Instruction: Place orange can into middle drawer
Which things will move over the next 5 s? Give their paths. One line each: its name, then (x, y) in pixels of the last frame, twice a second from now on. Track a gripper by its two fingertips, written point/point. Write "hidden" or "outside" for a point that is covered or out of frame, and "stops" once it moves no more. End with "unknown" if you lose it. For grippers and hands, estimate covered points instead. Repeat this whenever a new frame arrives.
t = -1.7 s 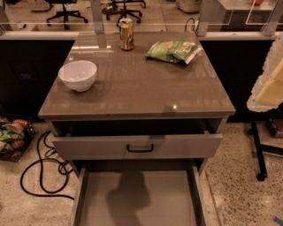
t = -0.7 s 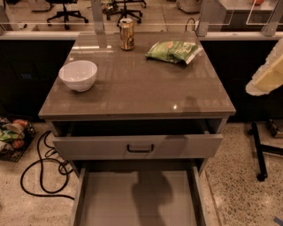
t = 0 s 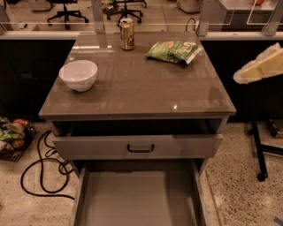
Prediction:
robot gripper: (236, 78)/(244, 70) (217, 51)/(226, 43) (205, 38)/(215, 31) (193, 32)/(202, 26) (172, 24)/(180, 19) (153, 18)/(161, 14) (146, 17)/(153, 13) (142, 19)/(149, 15) (137, 23)/(143, 19) (132, 27)/(138, 24) (127, 31)/(134, 26)

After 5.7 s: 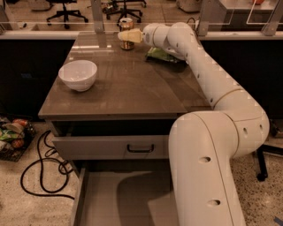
orange can: (127, 34) (127, 34) (127, 34) (127, 34) (127, 34) (123, 35) (121, 35) (120, 35) (119, 33) (125, 24) (134, 10)
robot gripper: (119, 36)/(128, 29) (116, 36)/(126, 29) (114, 37)/(126, 28) (113, 40)/(136, 25) (113, 38)/(132, 25) (115, 35)/(127, 27) (115, 34)/(125, 28) (115, 34)/(124, 29) (114, 33)/(123, 27) (118, 23)/(128, 17) (127, 10)/(138, 7)

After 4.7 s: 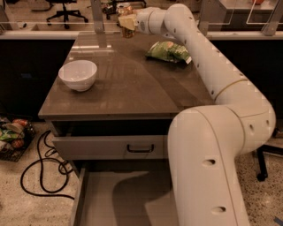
orange can: (126, 20) (138, 5) (146, 0) (142, 9) (138, 24) (134, 29) (126, 41) (136, 72) (145, 104) (171, 128) (166, 137)
robot gripper: (119, 19)/(130, 13) (131, 5)/(142, 3) (138, 0)/(151, 0) (132, 6)/(147, 3) (127, 25)/(144, 13) (124, 30)/(141, 16) (117, 45)/(135, 27) (127, 78)/(145, 59) (138, 112)/(155, 91) (164, 136)/(184, 116) (160, 145)/(178, 126)

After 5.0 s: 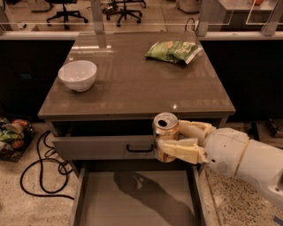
orange can: (166, 137) (157, 164) (149, 183) (138, 192) (136, 191) (135, 193) (132, 196) (123, 196) (118, 197) (115, 199) (115, 199)
robot gripper: (160, 145)/(178, 126) (152, 171)/(167, 153) (145, 190)/(158, 172) (134, 199)/(147, 180) (132, 199)/(145, 181) (132, 200)/(142, 183) (129, 203)/(139, 186) (121, 202)/(130, 185) (116, 204)/(124, 186) (114, 206)/(121, 188) (113, 206)/(120, 188)

